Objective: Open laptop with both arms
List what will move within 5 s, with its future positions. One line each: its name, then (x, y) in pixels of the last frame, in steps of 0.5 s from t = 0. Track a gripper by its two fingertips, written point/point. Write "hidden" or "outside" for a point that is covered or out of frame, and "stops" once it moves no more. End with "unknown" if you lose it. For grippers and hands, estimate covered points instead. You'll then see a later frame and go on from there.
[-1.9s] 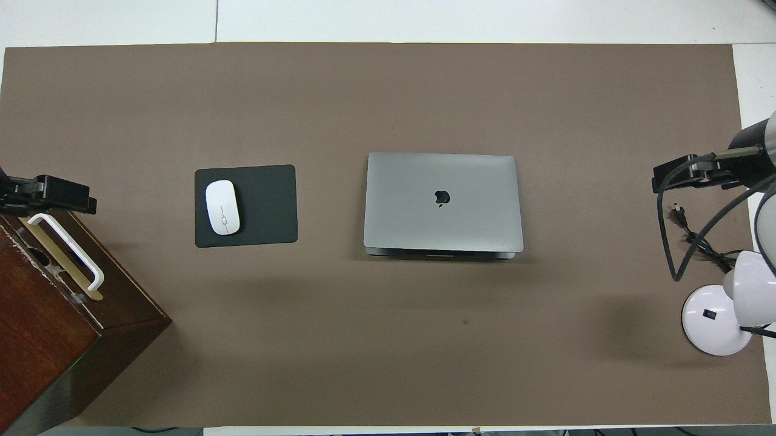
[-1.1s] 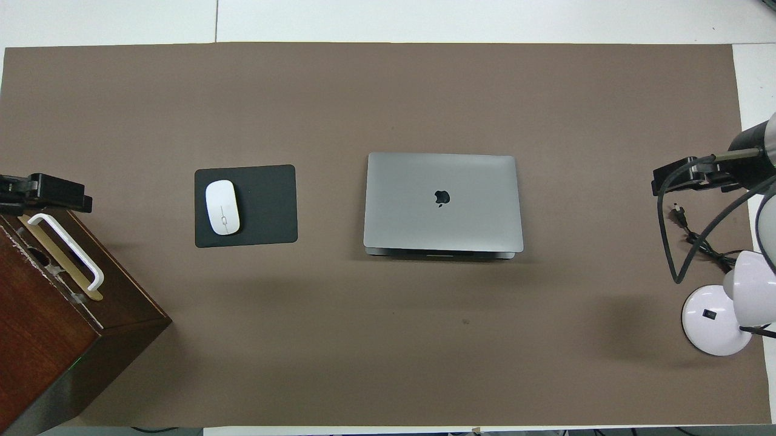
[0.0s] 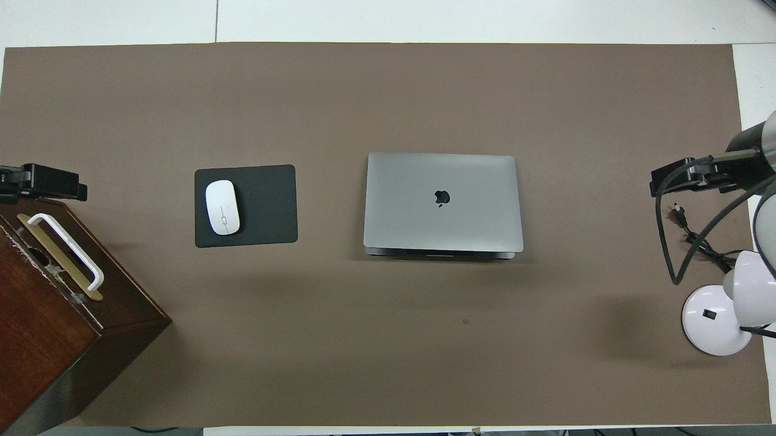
robot's left gripper: (80, 192)/(14, 196) (70, 188)/(31, 190) (48, 181)/(47, 181) (49, 182)/(48, 182) (120, 177)/(119, 177) (224, 220)/(224, 220) (279, 235)/(279, 235) (317, 236)/(316, 235) (344, 259)/(344, 259) (363, 278)/(362, 278) (378, 274)/(378, 274)
robot's right gripper: (720, 185)/(656, 188) (718, 185)/(654, 189) (687, 190)/(635, 193) (632, 205)/(583, 199) (596, 227)/(553, 208) (548, 252)/(513, 224) (498, 254)/(475, 221) (477, 246)/(460, 211) (464, 246)/(451, 209) (455, 252)/(443, 215) (456, 255)/(444, 219)

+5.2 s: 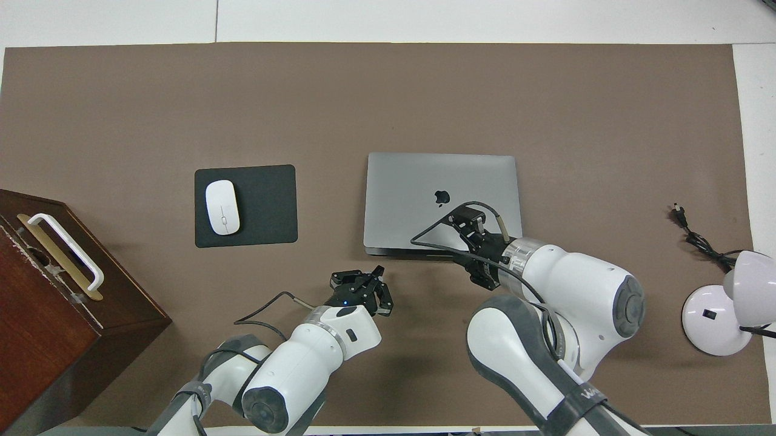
silver laptop: (444, 206) (444, 206) (444, 206) (444, 206) (444, 206) (444, 206) (444, 206) (444, 205) (444, 201) (445, 191) (445, 187)
robot's left gripper: (382, 268)/(381, 268) (380, 254)/(380, 254) (378, 246)/(378, 246) (379, 243)/(379, 243) stops
robot's right gripper: (456, 256)/(445, 220) (457, 258)/(445, 222) (458, 262)/(446, 227) (464, 258)/(451, 225) (460, 246)/(447, 211) (455, 230)/(443, 194) (458, 207)/(446, 171) (465, 177)/(455, 139) (471, 155)/(462, 115) (471, 135)/(461, 95) (484, 119)/(474, 78)

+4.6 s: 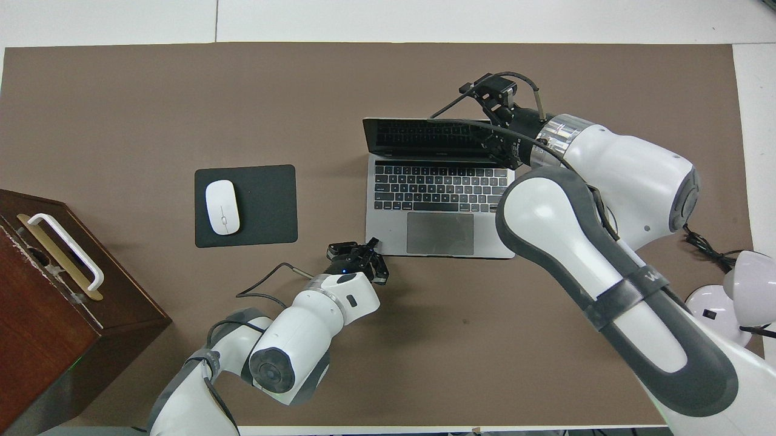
robot's left gripper: (376, 240)/(376, 240) (376, 240)/(376, 240) (376, 240)/(376, 240) (376, 240)/(376, 240) (374, 229)/(374, 228) (351, 228)/(351, 228) (304, 219)/(304, 218) (255, 242)/(227, 234) (188, 253)/(128, 246) (96, 239)/(34, 246) (80, 225)/(16, 233)
robot's right gripper: (473, 129)/(464, 89) (482, 120)/(472, 79) (469, 138)/(453, 96) (510, 174)/(472, 146) (585, 207)/(531, 199) (620, 225)/(563, 222) (632, 224)/(573, 220) (675, 194)/(616, 193) (689, 200)/(626, 201) (700, 195)/(637, 194) (736, 191)/(673, 187)

